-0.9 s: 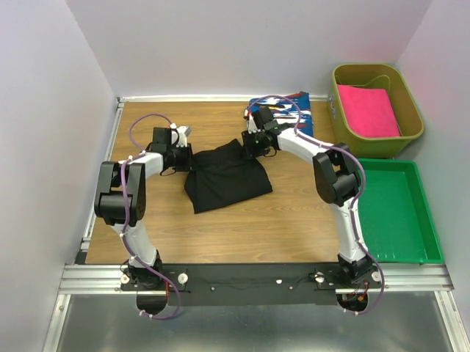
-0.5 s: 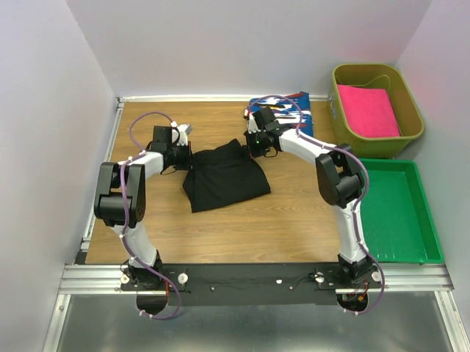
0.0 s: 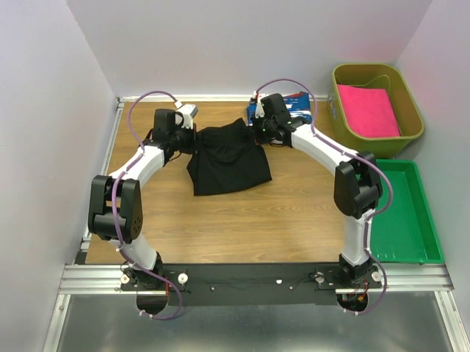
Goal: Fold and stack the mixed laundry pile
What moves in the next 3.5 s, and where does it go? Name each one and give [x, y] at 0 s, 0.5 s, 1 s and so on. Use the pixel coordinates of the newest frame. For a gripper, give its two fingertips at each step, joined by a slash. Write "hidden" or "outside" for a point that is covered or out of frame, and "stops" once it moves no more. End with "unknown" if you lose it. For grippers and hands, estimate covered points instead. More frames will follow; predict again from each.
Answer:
black folded garment: [229, 158] [251, 125] [269, 117] [283, 114] stops
robot's left gripper: [203, 145]/[203, 145] [231, 104]/[231, 104] [260, 83]/[260, 83] [265, 91]/[265, 91] [264, 92]/[264, 92] [261, 97]/[261, 97] [230, 85]/[245, 89] [195, 71]/[212, 78]
robot's right gripper: [252, 139]/[252, 139] [285, 115]/[285, 115] [314, 96]/[314, 96] [314, 104]/[314, 104] [311, 101]/[311, 101] [308, 104]/[308, 104] [301, 97]/[319, 94] [300, 82]/[322, 78]

